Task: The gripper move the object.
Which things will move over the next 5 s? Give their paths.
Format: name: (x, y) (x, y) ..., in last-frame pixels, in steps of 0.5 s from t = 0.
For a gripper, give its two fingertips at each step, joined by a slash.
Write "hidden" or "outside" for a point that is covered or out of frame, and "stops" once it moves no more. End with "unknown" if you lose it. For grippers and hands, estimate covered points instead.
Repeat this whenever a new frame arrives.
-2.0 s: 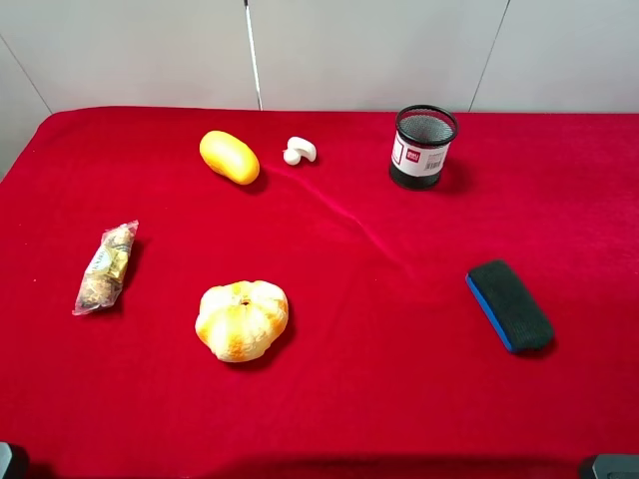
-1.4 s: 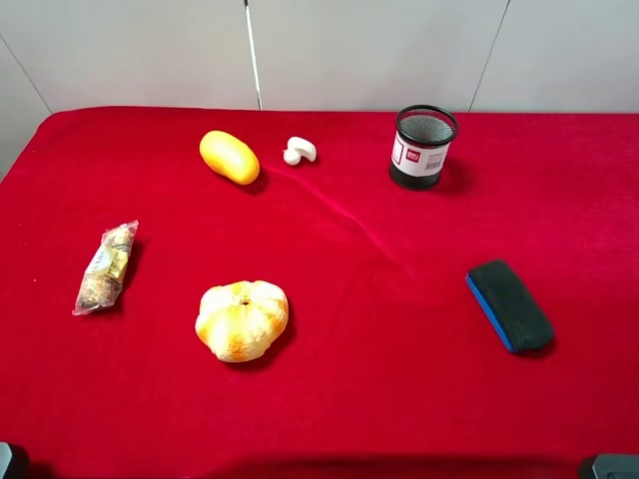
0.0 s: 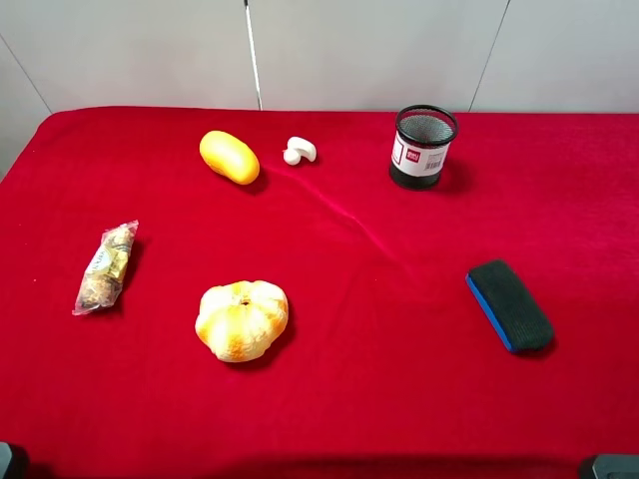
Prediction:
black robot gripper: outside outside (0, 94)/(12, 107) (20, 76)/(105, 93) (102, 79)/(173, 98) (185, 97)/(242, 121) (231, 117)/(276, 146) (269, 134)/(301, 165) (290, 145)/(319, 176) (295, 149)/(320, 179) (298, 151)/(315, 175)

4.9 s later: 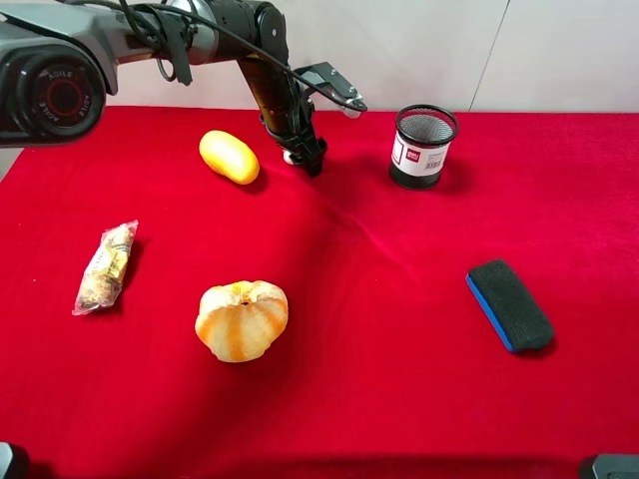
small white toy duck: (300, 151) (302, 155) (303, 156) (302, 142) (299, 126) (300, 112) (327, 108) (369, 121) (417, 154) (453, 183) (463, 239)
black robot gripper: (298, 151)/(316, 176) (300, 155)/(311, 169) (301, 155)/(310, 169) (299, 141)/(310, 155) (296, 126)/(307, 140) (297, 114)/(310, 126) (323, 110)/(338, 123) (364, 122)/(381, 138) (411, 155)/(429, 174) (448, 185)/(465, 205) (458, 241)/(474, 263)

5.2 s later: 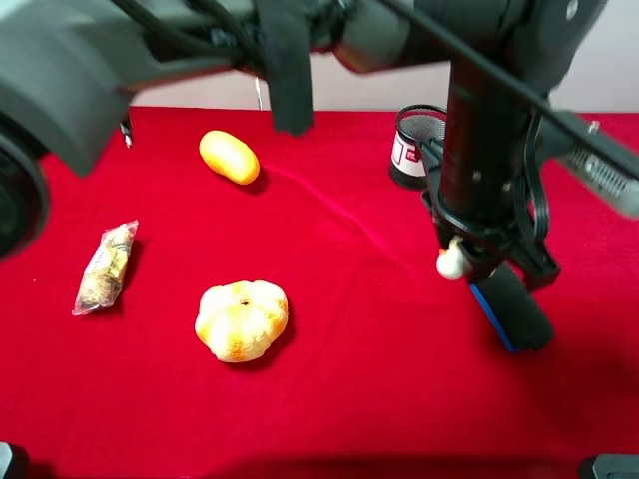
small white toy duck: (466, 257) (449, 293) (442, 304) (440, 306) (441, 312) stops
black robot gripper: (460, 258)/(476, 282) (446, 292)/(460, 315) (439, 302)/(454, 324) (437, 304)/(451, 326) (431, 299)/(453, 331) (425, 289)/(458, 338) (424, 280)/(463, 335) (416, 241)/(463, 301) (403, 187)/(461, 254) (381, 136)/(449, 209) (287, 102)/(363, 173)

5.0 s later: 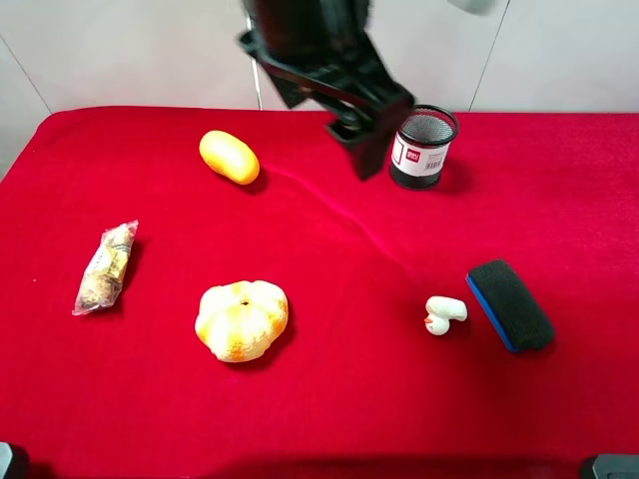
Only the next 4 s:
black robot gripper: (298, 105)/(370, 176) (165, 66)/(272, 149) (0, 85)/(141, 181) outside outside outside outside outside outside

